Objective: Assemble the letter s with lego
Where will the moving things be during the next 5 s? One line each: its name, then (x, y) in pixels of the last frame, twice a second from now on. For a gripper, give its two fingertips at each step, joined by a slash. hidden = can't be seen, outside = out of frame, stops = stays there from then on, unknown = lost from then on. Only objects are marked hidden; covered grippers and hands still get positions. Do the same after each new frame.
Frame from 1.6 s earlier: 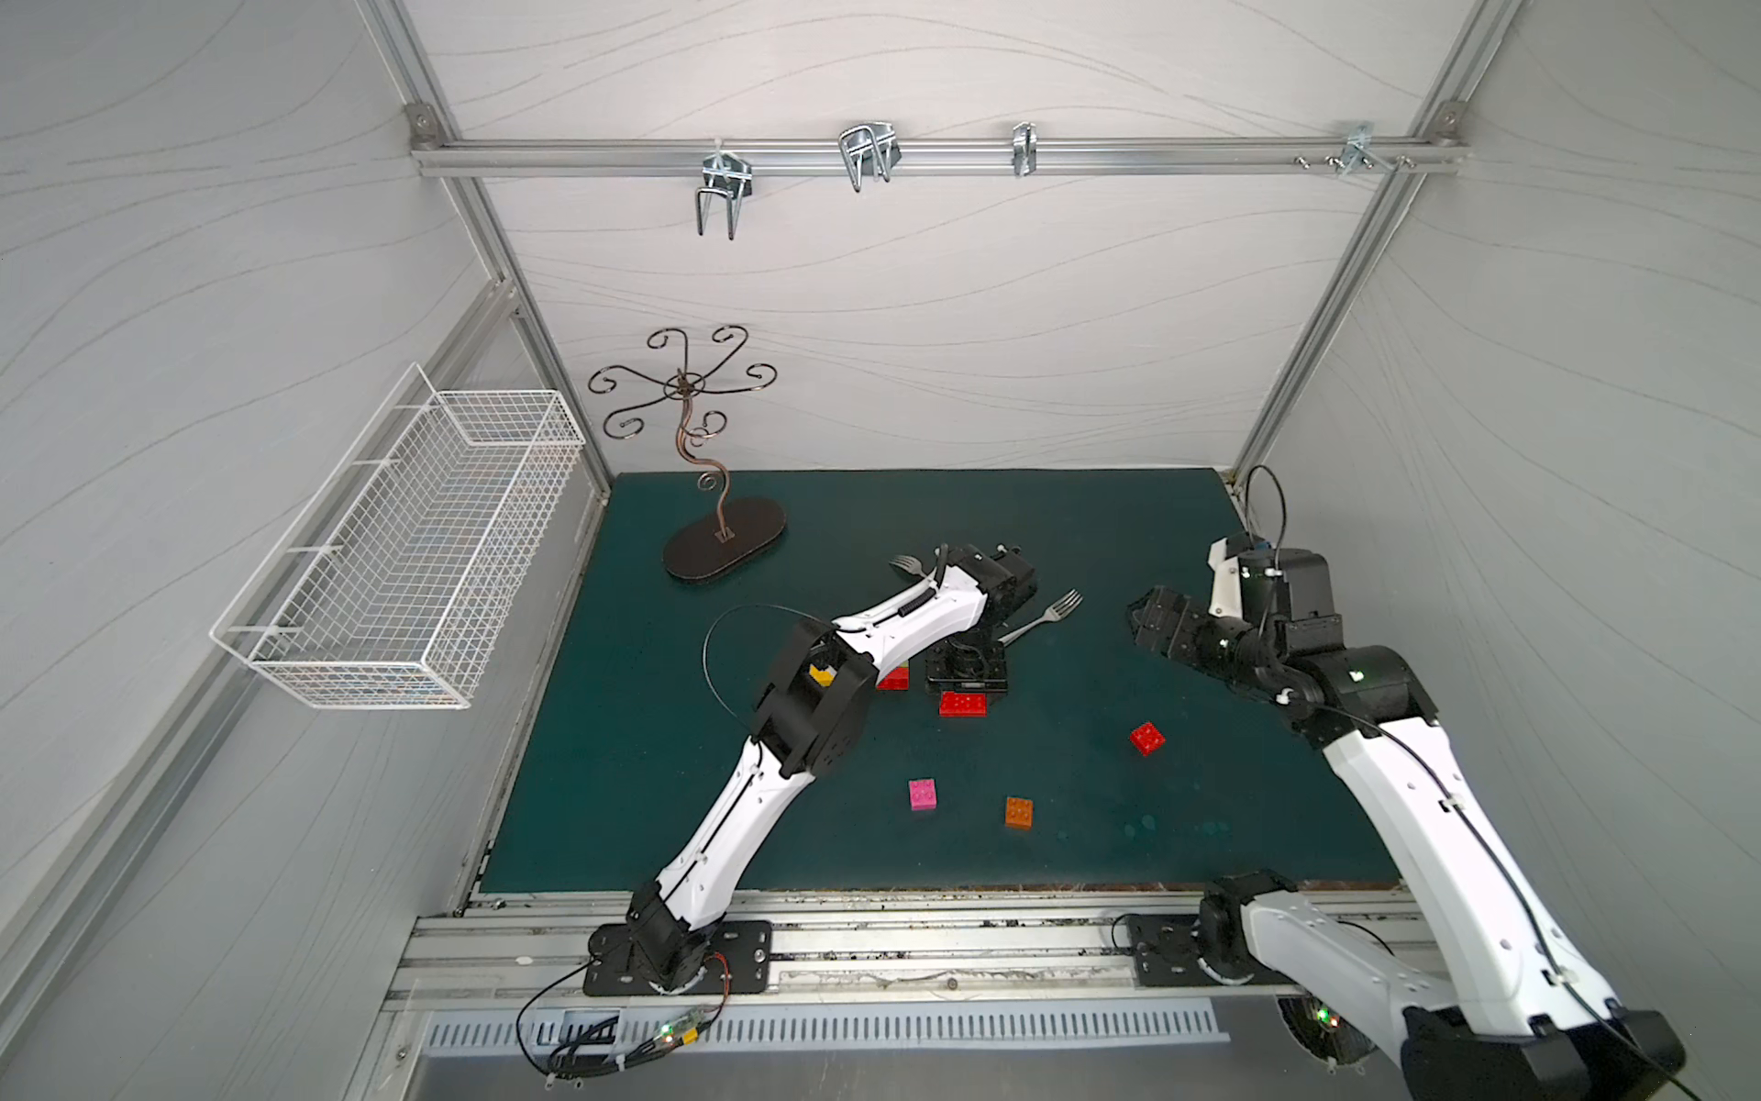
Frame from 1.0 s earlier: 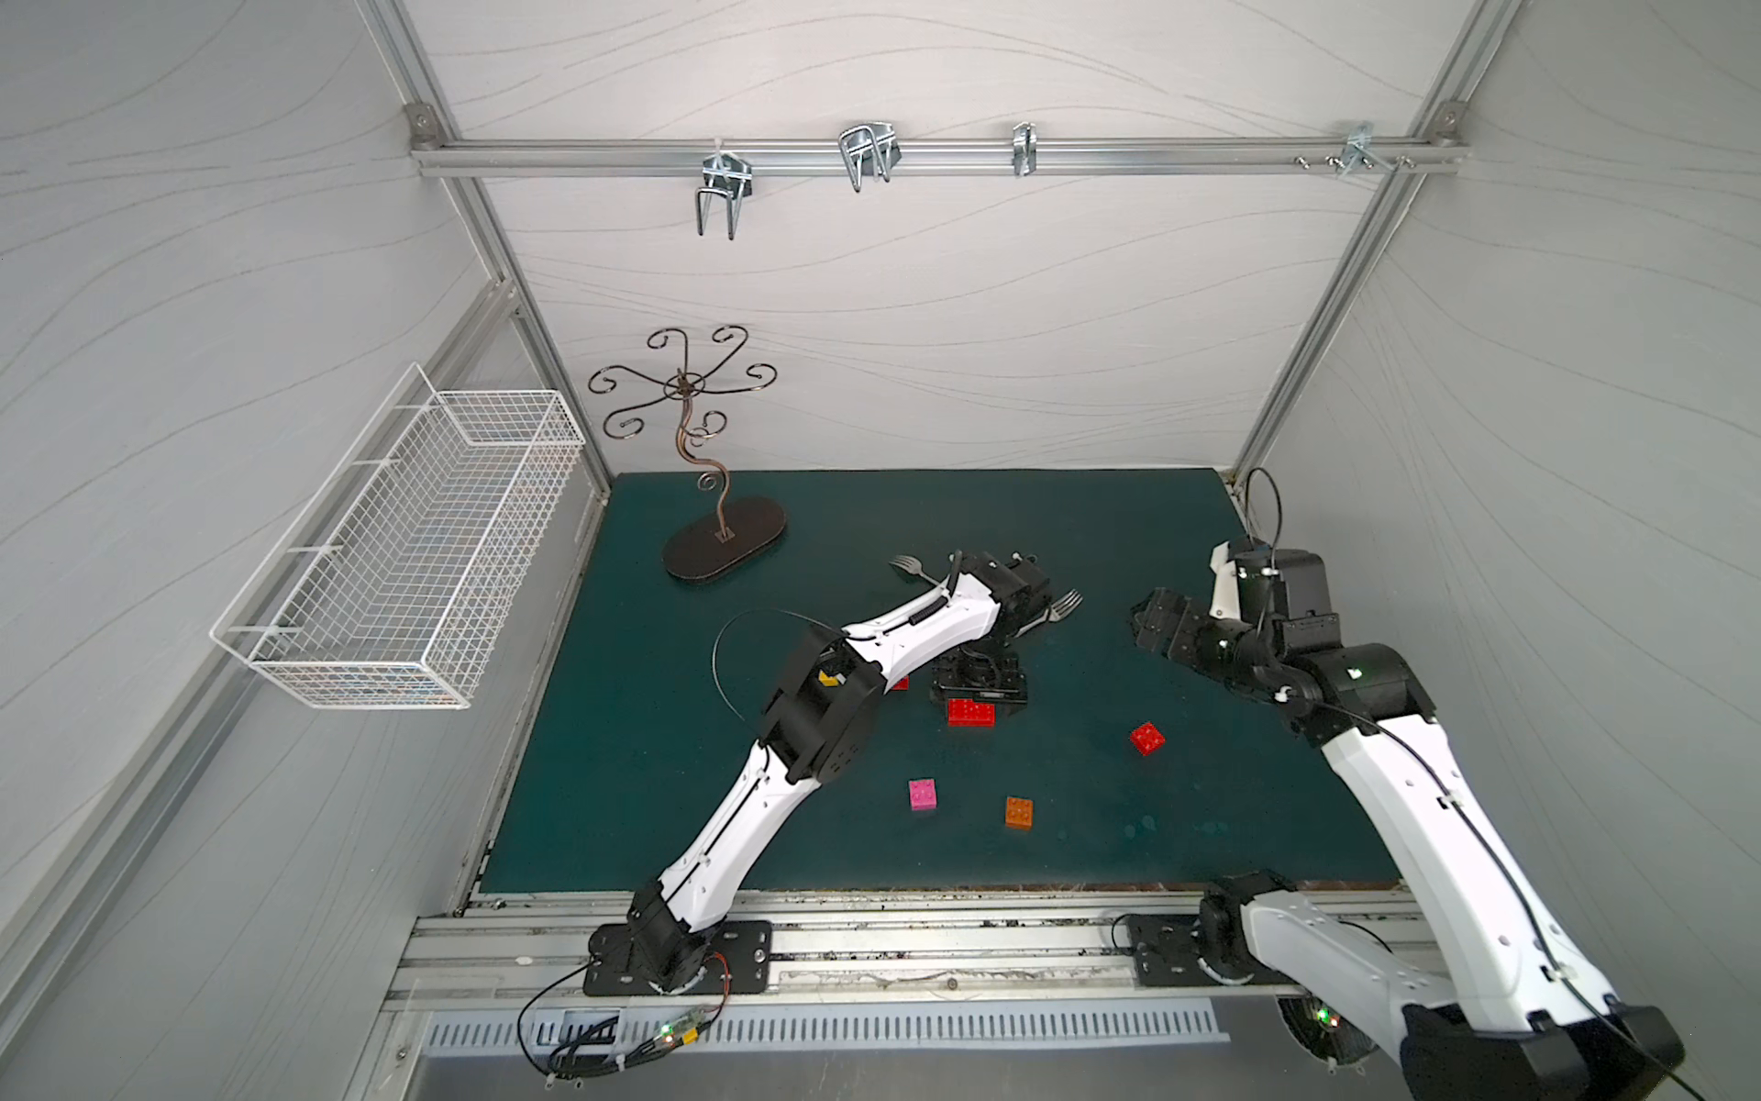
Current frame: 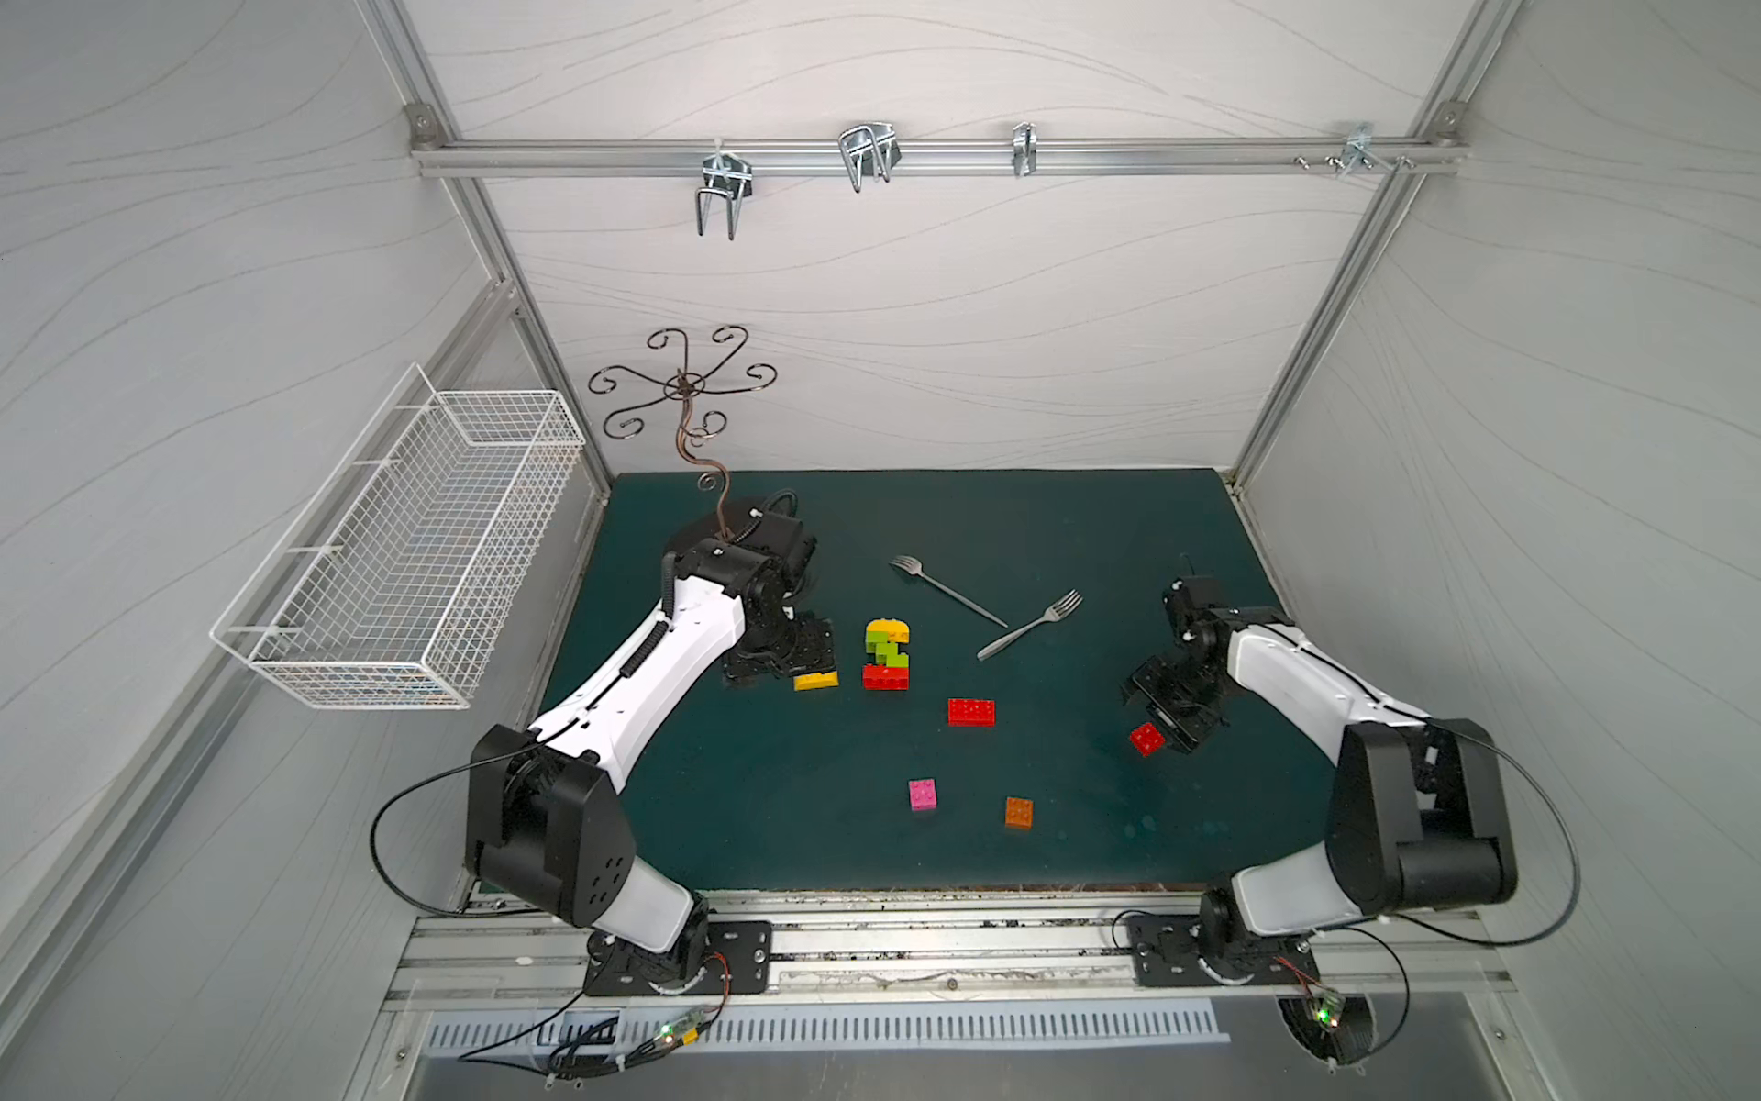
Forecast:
small red lego brick: (1147, 738) (1147, 738) (1147, 738) (1101, 693) (1026, 680) (993, 696) stops
robot's right gripper: (1133, 704)/(1168, 740) (1135, 728)/(1161, 754) (1143, 727)/(1167, 751) (1130, 704)/(1147, 717) (997, 673)/(1016, 674) (981, 696)/(999, 696) stops

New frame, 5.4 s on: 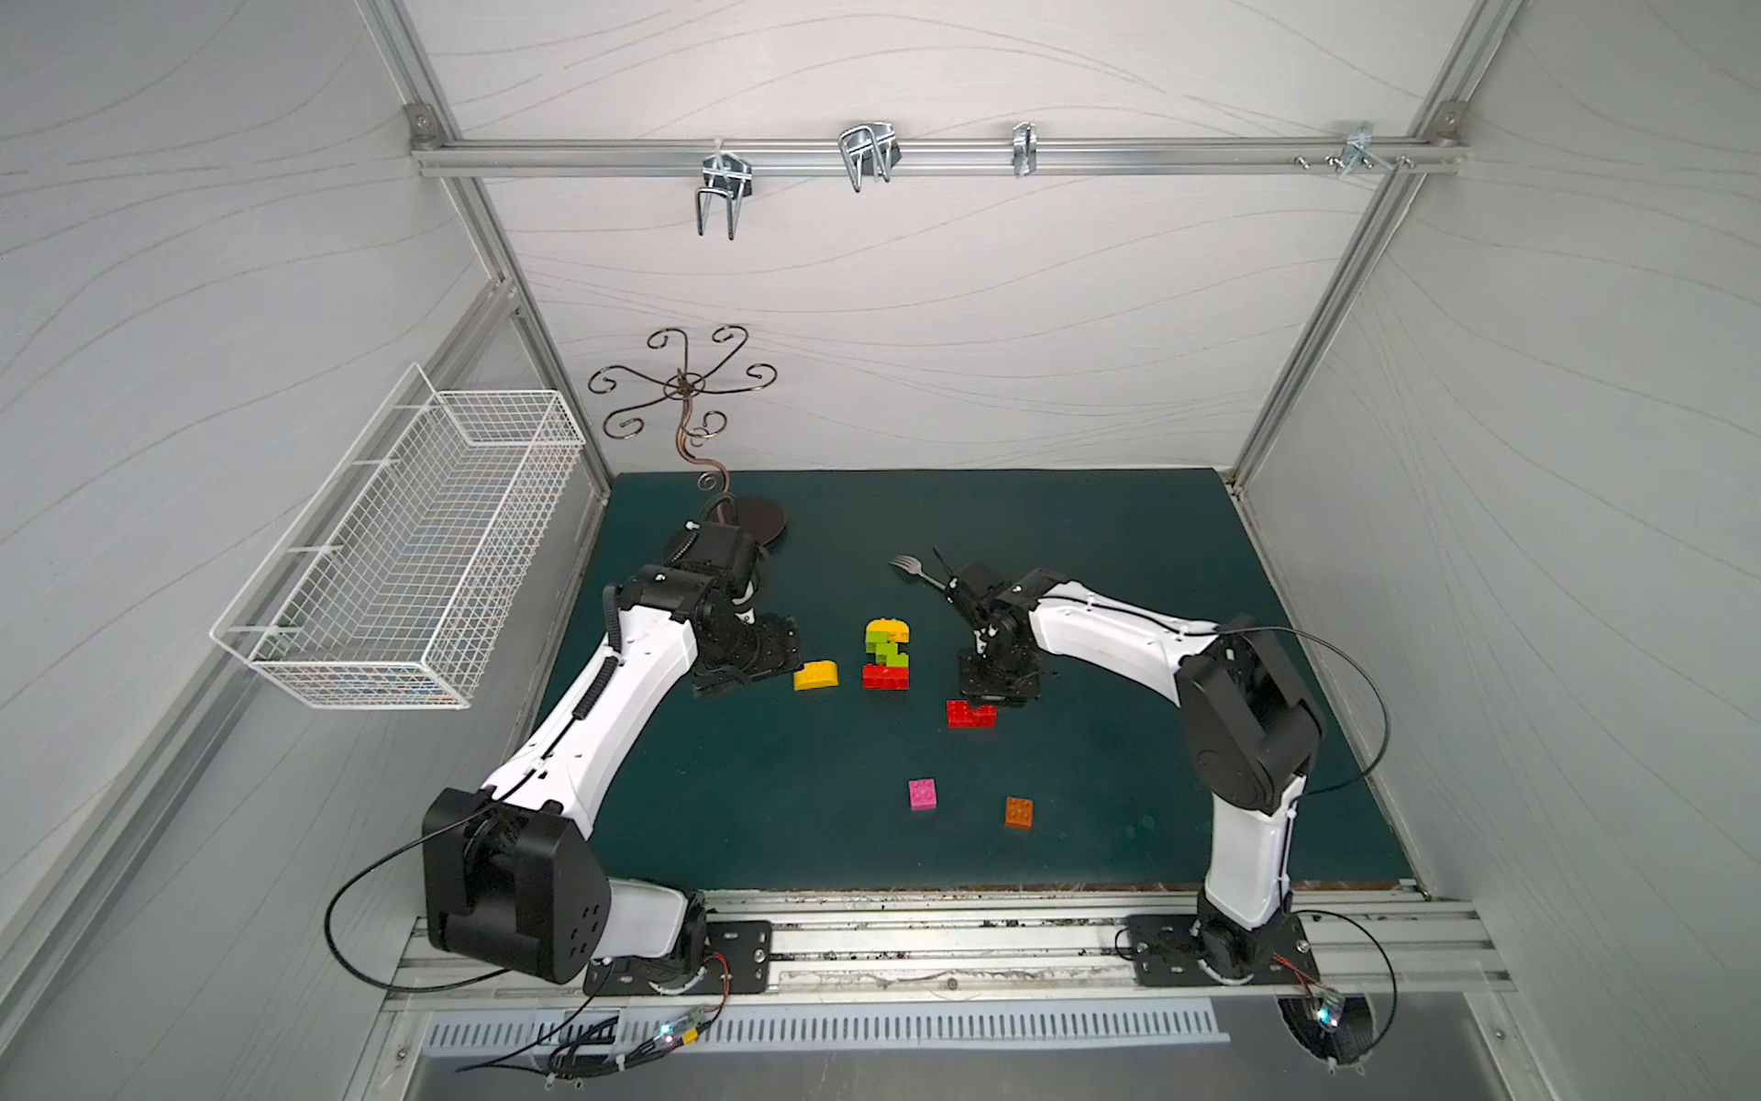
pink lego brick: (922, 795) (922, 795) (922, 795) (923, 795) (928, 795) (933, 795) (952, 787) (978, 773) stops
robot's left gripper: (734, 680)/(795, 664) (733, 683)/(794, 667) (732, 684)/(794, 669) (731, 682)/(791, 666) (848, 760)/(908, 756) (905, 795)/(959, 795) (937, 777)/(958, 777) (965, 760)/(1002, 761) (931, 704)/(983, 699) (784, 716)/(833, 703) (784, 714)/(832, 700)
robot's right gripper: (975, 708)/(993, 709) (973, 705)/(991, 705) (964, 713)/(1002, 712) (1003, 675)/(1046, 679) (1058, 710)/(1101, 718) (1102, 700)/(1144, 713) (1102, 702)/(1144, 715) (1102, 702)/(1144, 715) (1069, 725)/(1109, 734) (1006, 795)/(1046, 802) (1007, 803)/(1035, 810)

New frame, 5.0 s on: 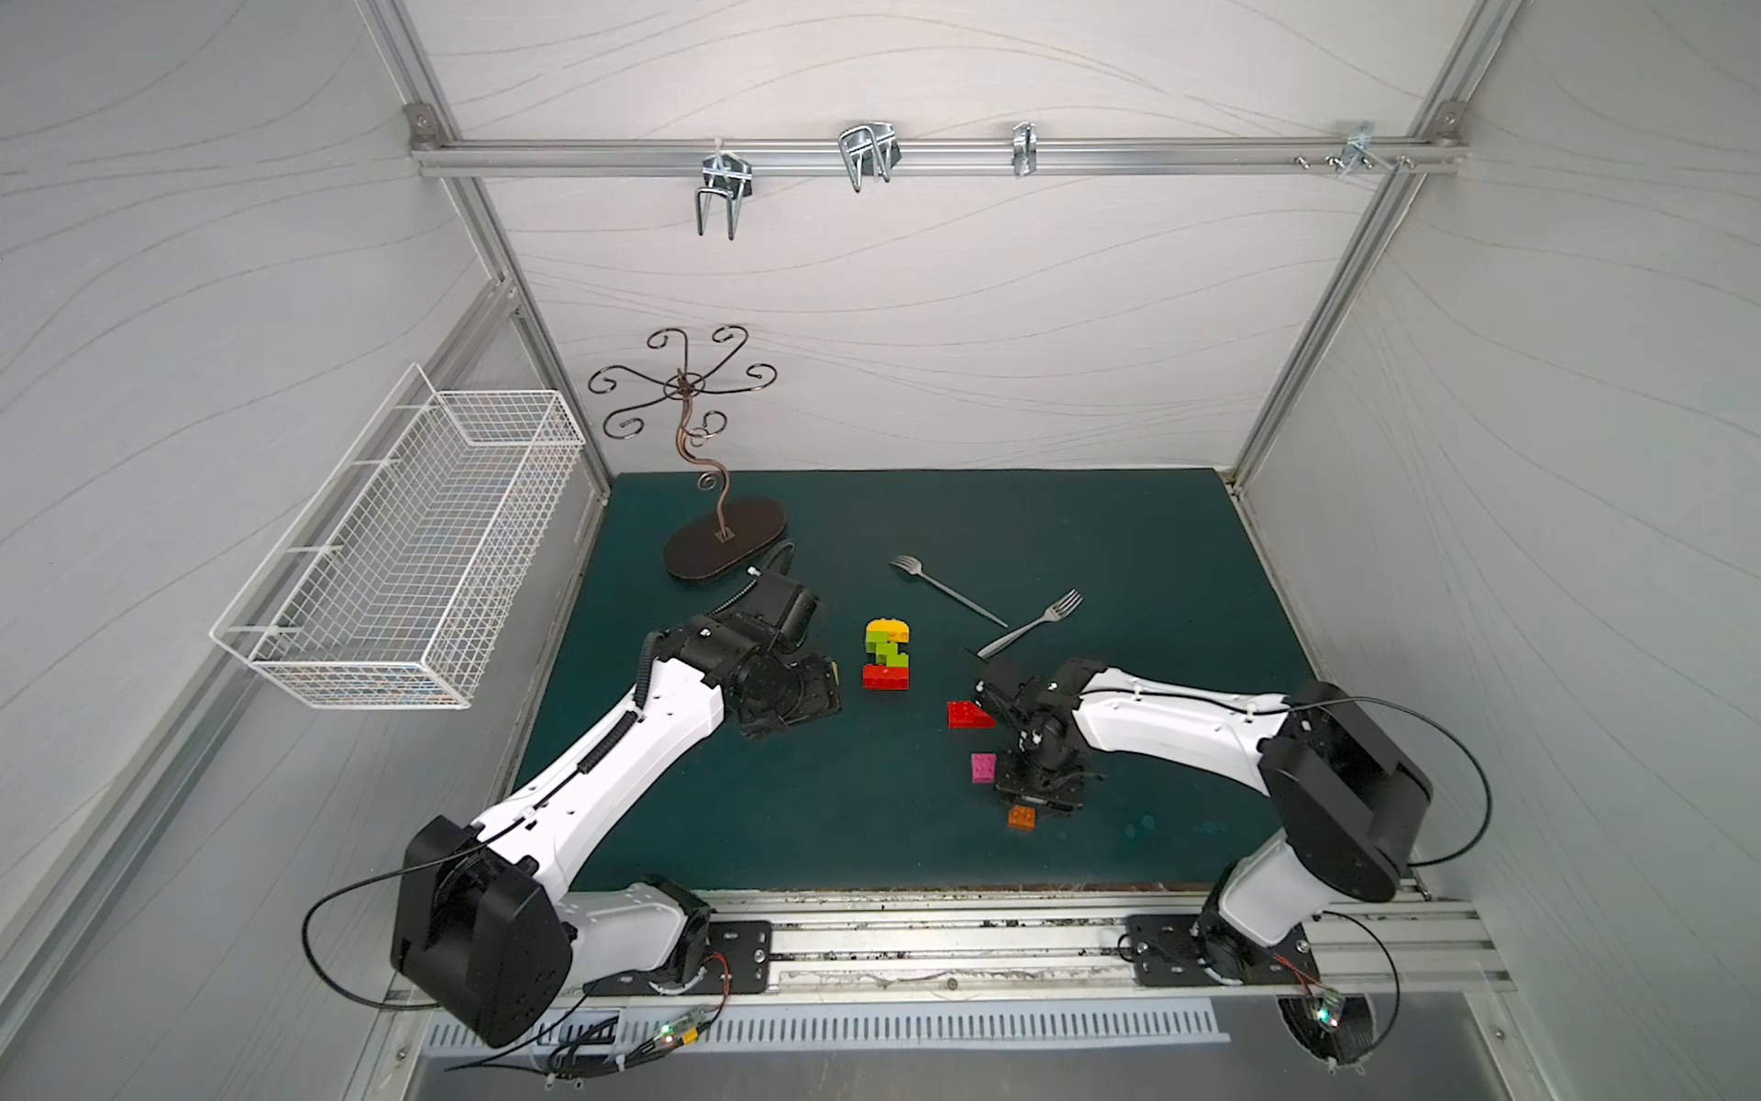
orange lego brick: (1021, 815) (1015, 801) (978, 768) (974, 766) (976, 762) (974, 762) (975, 764) (978, 765) stops
robot's right gripper: (1007, 803)/(1035, 809) (1001, 787)/(1023, 790) (965, 766)/(987, 765) (962, 758)/(982, 758) (965, 754)/(985, 754) (964, 756)/(984, 756) (966, 760)/(986, 760) (968, 761)/(988, 761) (967, 756)/(987, 756) (965, 755)/(989, 754) (961, 754)/(1003, 752)

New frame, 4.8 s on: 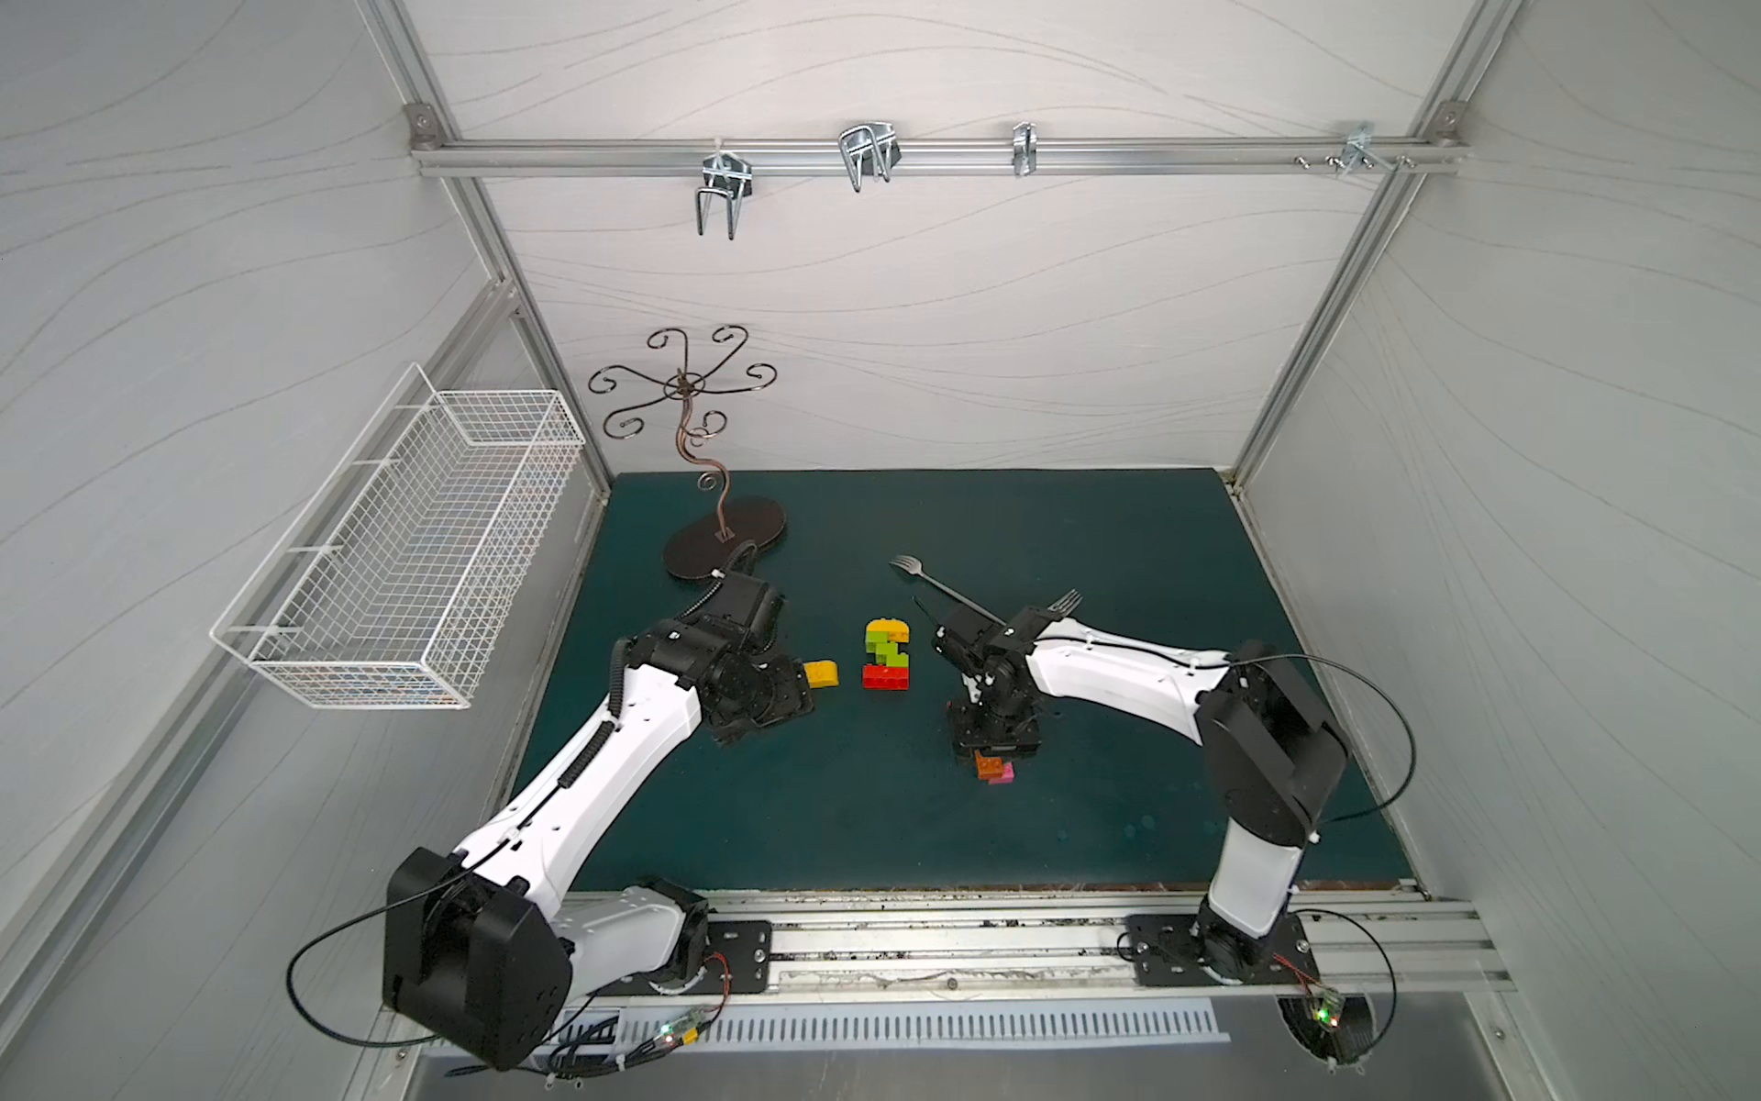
orange lego brick: (991, 762) (991, 762) (991, 762) (991, 762) (991, 762) (991, 762) (991, 762) (977, 731) (963, 699) stops
robot's right gripper: (959, 757)/(999, 755) (978, 708)/(1015, 704) (1012, 729)/(1014, 687) (1018, 766)/(1006, 724) (1010, 783)/(997, 740) (1004, 780)/(995, 744) (1002, 775)/(995, 746) (1001, 770)/(996, 749) (967, 678)/(963, 656) (972, 699)/(970, 680) (975, 705)/(973, 686)

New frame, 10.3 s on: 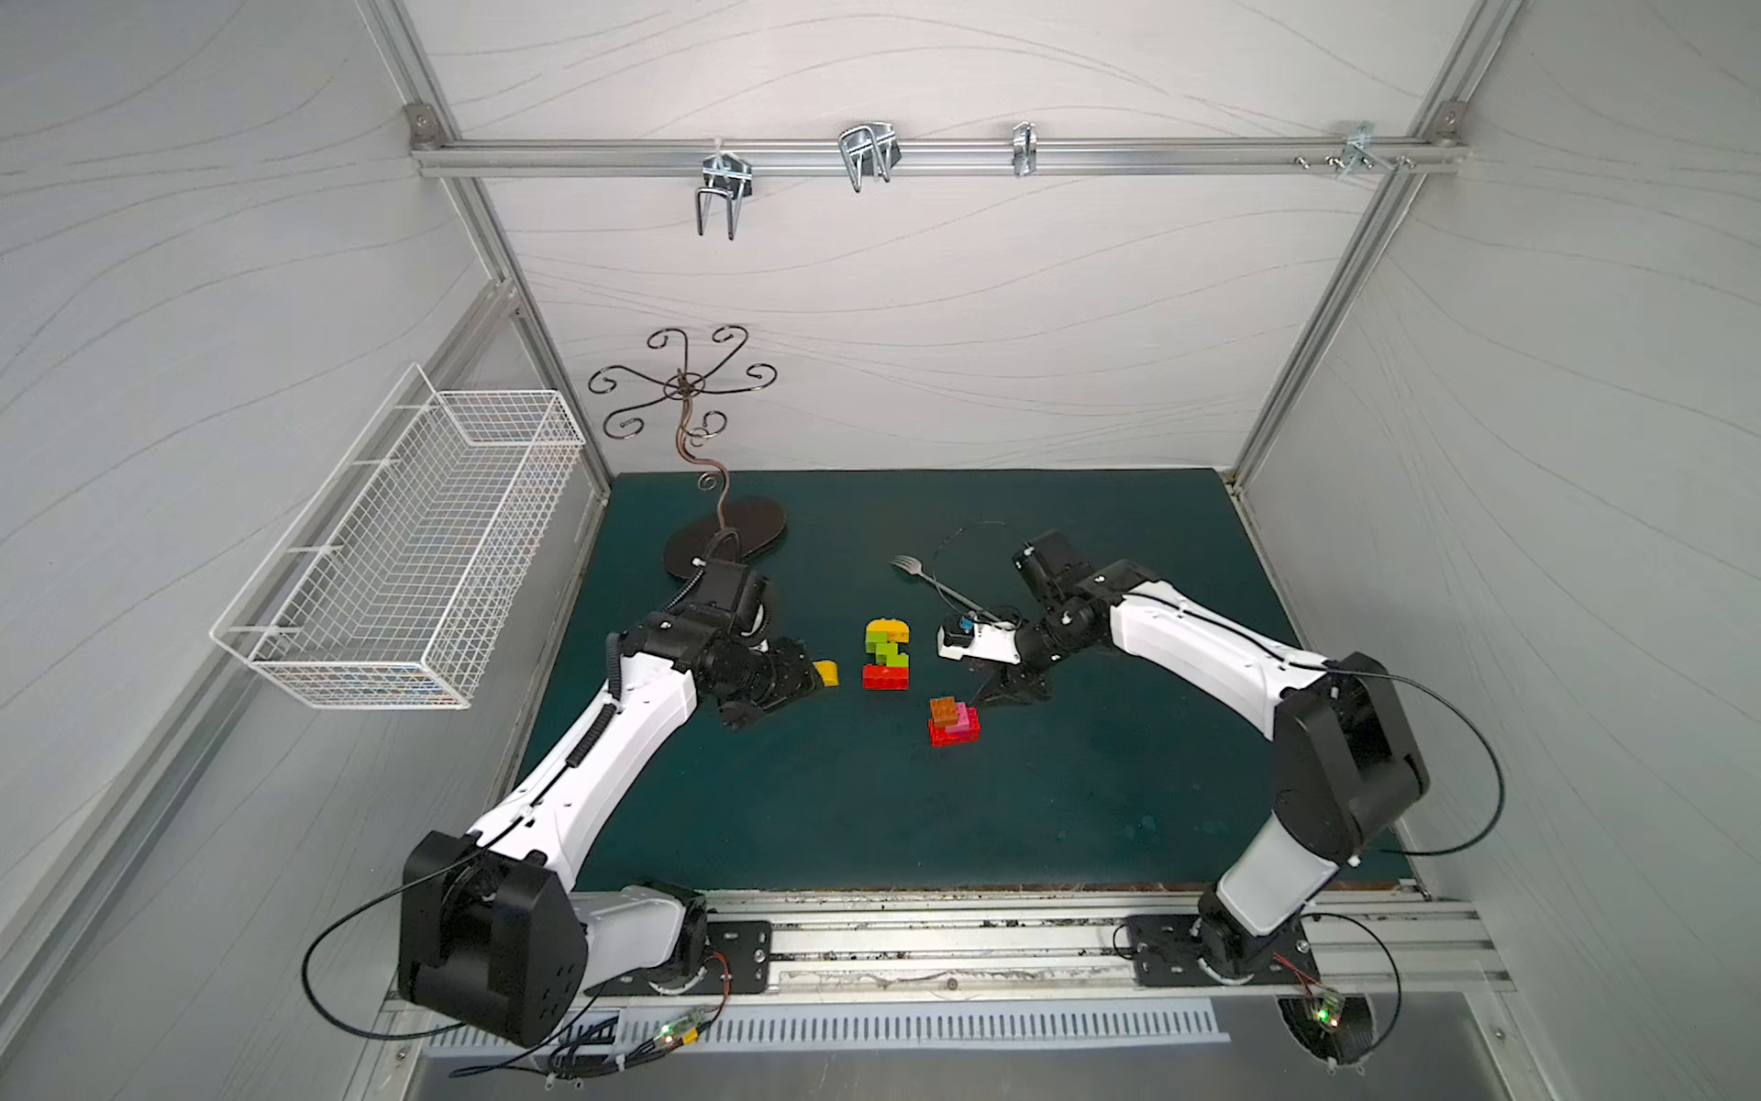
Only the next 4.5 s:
robot's left gripper: (776, 705)/(821, 684) (838, 707)/(876, 689) (839, 718)/(878, 697) (835, 719)/(874, 699) (832, 719)/(873, 699) (813, 703)/(852, 675) (697, 657)/(736, 618) (696, 680)/(739, 637) stops
robot's right gripper: (976, 702)/(973, 669) (972, 687)/(974, 671) (951, 688)/(956, 676) (953, 696)/(958, 685) (959, 702)/(967, 686) (1012, 601)/(1023, 594) (869, 656)/(875, 621) (835, 677)/(830, 633) (830, 687)/(825, 646) (828, 681)/(826, 664)

